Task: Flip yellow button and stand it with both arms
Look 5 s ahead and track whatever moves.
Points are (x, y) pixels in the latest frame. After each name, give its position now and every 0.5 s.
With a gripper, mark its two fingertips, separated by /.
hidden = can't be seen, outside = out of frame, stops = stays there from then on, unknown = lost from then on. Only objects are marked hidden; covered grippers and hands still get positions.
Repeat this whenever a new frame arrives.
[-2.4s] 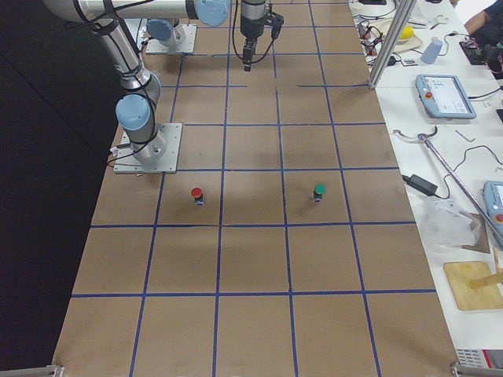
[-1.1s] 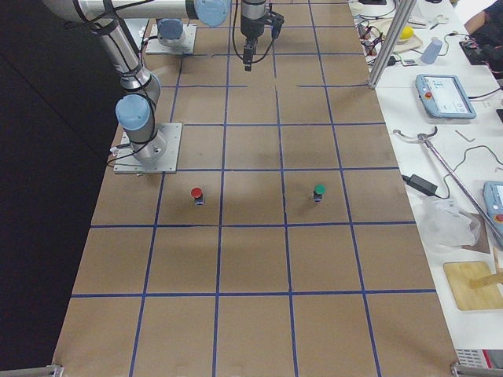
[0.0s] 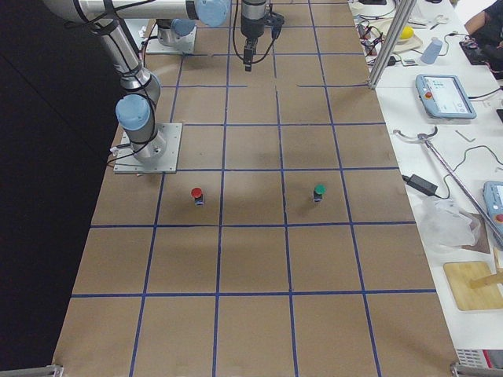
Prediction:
robot's left gripper: (266, 0)/(259, 7) (267, 4)/(259, 10) (266, 6)/(262, 9) (271, 3)/(267, 6) (273, 9)/(270, 9) (275, 12)/(275, 8) (269, 4)/outside outside stops
robot's right gripper: (253, 56)/(248, 71) (253, 56)/(248, 71) (253, 56)/(248, 72) (252, 57)/(248, 72) (254, 56)/(249, 71) (267, 47)/(255, 65) (283, 27)/(264, 43) (290, 9)/(268, 23) outside/(264, 4) outside/(259, 0) outside

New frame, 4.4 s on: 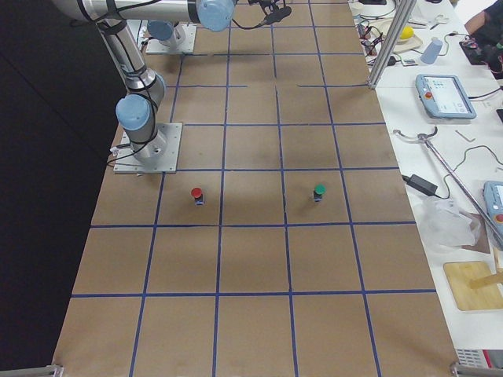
yellow push button: hidden hidden hidden hidden hidden hidden hidden hidden (269, 125) (265, 157) (261, 182)
robot's left gripper: outside outside outside outside outside (270, 7)/outside (279, 19)/(281, 11) (279, 2)/(280, 7) outside stops
robot's right gripper: outside/(259, 0) outside outside outside outside (285, 9)/(274, 14) (284, 42)/(275, 49) (277, 78)/(273, 87) (275, 117)/(277, 126) (266, 147)/(272, 156) (260, 174)/(268, 180)

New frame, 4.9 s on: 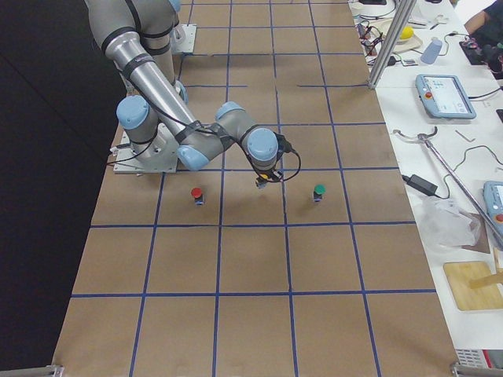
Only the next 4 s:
robot's right gripper: (261, 169)/(269, 175) (258, 180)/(268, 184) (257, 182)/(267, 185) (252, 180)/(270, 187) (253, 172)/(273, 185) (252, 141)/(265, 159) (255, 90)/(255, 109) (250, 59)/(245, 75) (247, 53)/(241, 68)

